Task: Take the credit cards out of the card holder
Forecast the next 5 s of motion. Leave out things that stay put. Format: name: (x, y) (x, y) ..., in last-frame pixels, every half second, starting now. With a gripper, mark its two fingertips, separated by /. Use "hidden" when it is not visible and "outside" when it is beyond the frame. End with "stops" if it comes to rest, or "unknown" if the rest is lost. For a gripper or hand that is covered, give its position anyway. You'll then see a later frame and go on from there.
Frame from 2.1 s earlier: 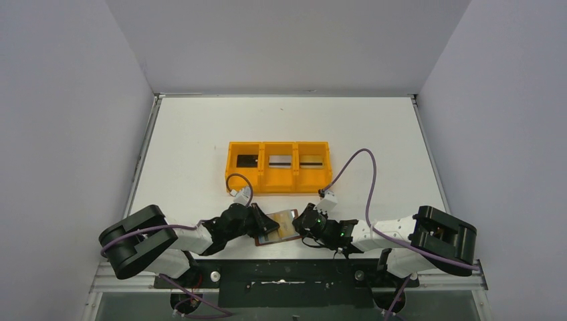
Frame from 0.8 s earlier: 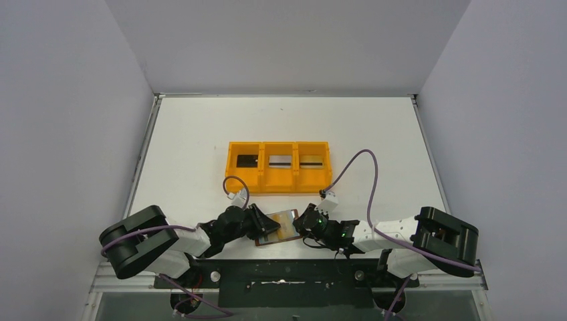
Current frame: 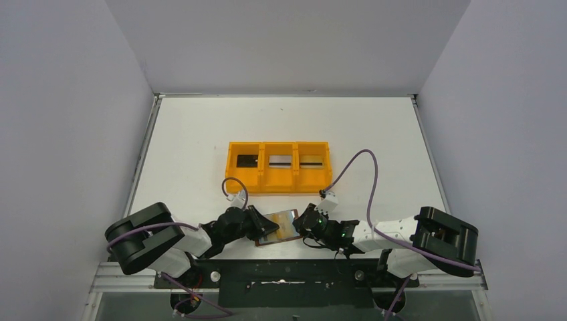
gold credit card: (279, 226) (276, 227) (271, 228) (270, 228) (266, 225) (259, 221) (258, 222) (258, 223) (258, 223) (258, 223) (259, 215)
robot's left gripper: (278, 227)/(279, 227) (273, 227)/(273, 227) (267, 227)/(267, 227) (271, 226)/(271, 226) (263, 223)/(263, 223) (255, 218)/(255, 218) stops
robot's right gripper: (294, 223)/(295, 224) (294, 224)/(295, 224) (295, 224)/(297, 225) (277, 222)/(279, 222) (282, 224)/(284, 224) (283, 220)/(286, 220) (268, 222)/(271, 222) (282, 226)/(284, 226) (266, 230)/(268, 229) (278, 230)/(280, 230) (275, 226)/(278, 226)

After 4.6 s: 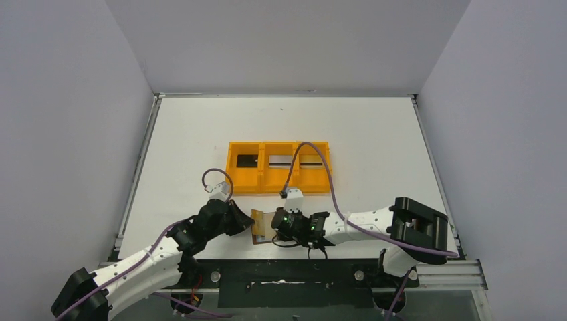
gold credit card: (258, 223) (259, 213) (261, 203) (263, 200) (265, 202) (267, 204) (267, 204) (271, 201) (290, 191) hidden hidden
robot's left gripper: (254, 221)/(254, 221) (257, 216)/(257, 216) (258, 201)/(258, 201) (259, 203)/(259, 203) (260, 202)/(260, 202) (261, 204)/(261, 204) (260, 204)/(260, 204) (253, 204)/(260, 202) (219, 182)/(239, 177) (200, 180)/(223, 174) (196, 181)/(219, 173)
robot's right gripper: (278, 230)/(280, 230) (277, 224)/(281, 223) (288, 207)/(302, 208) (284, 203)/(296, 203) (274, 208)/(281, 206) (270, 206)/(274, 205) (269, 204)/(270, 204) (273, 203)/(273, 203) (306, 180)/(306, 180) (313, 172)/(313, 172) (314, 168)/(314, 168)

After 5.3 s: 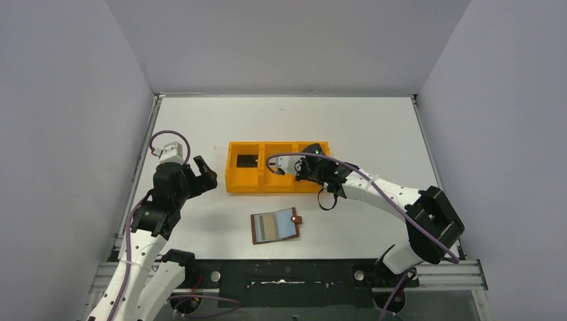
robot's right gripper: (311, 163)/(311, 163) (313, 161)/(313, 161) (313, 158)/(313, 158) (312, 162)/(313, 159) (315, 162)/(316, 157) (314, 162)/(316, 156) (312, 162)/(315, 154) (308, 151)/(316, 142) (284, 173)/(300, 168) (266, 218)/(281, 215) (263, 224)/(275, 222)

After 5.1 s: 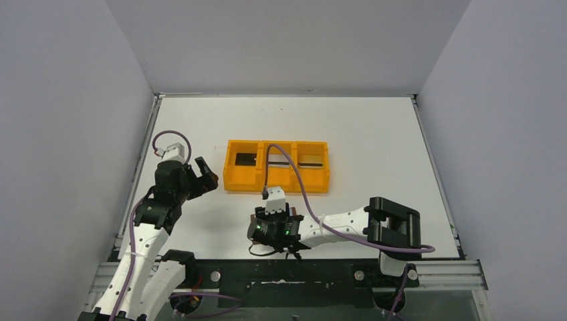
robot's right gripper: (263, 224)/(275, 222) (262, 226)/(271, 224) (261, 227)/(271, 225) (261, 225)/(266, 224) (268, 224)/(268, 224) (265, 217)/(271, 216) (254, 223)/(266, 221) (258, 222)/(264, 221) (256, 222)/(266, 221) (256, 222)/(263, 221) (261, 221)/(261, 221)

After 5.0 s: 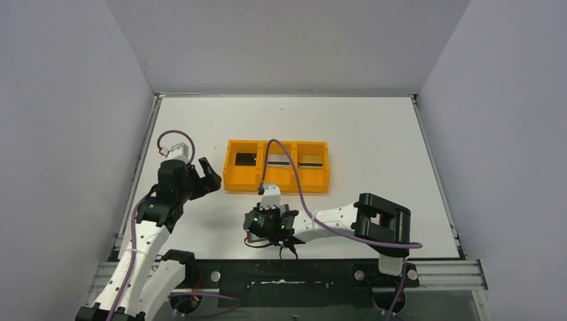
gold credit card: hidden (268, 222) (268, 224) (269, 224) (269, 224) (269, 224) (270, 224) (278, 224) stops
robot's left gripper: (199, 185)/(220, 177) (221, 191)/(236, 185) (249, 214)/(259, 210) (250, 220)/(260, 216) (257, 223)/(264, 220) (261, 222)/(264, 221) (263, 223)/(266, 222) (280, 221)/(284, 220) (278, 217)/(283, 216) (265, 216)/(270, 214) (265, 219)/(272, 217)
robot's right gripper: (261, 221)/(261, 221) (266, 218)/(266, 218) (263, 220)/(263, 220) (263, 220)/(263, 220) (264, 220)/(264, 220) (265, 219)/(266, 219) (278, 212)/(285, 213) (292, 215)/(296, 216) (298, 212)/(302, 213) (283, 217)/(286, 217) (288, 225)/(291, 225)

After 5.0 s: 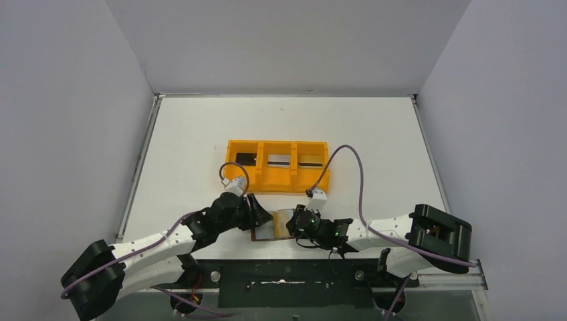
gold credit card: (281, 223) (281, 223) (280, 223) (279, 223) (278, 224) (278, 224) (276, 224) (274, 224) (274, 224) (271, 223) (267, 221)
robot's left gripper: (265, 219)/(272, 217) (268, 224)/(276, 222) (272, 223)/(278, 221) (273, 224)/(275, 223) (274, 226)/(274, 226) (276, 228)/(276, 227) (271, 227)/(271, 227) (270, 227)/(270, 227) (269, 228)/(271, 227) (273, 227)/(274, 227) (262, 220)/(262, 220)

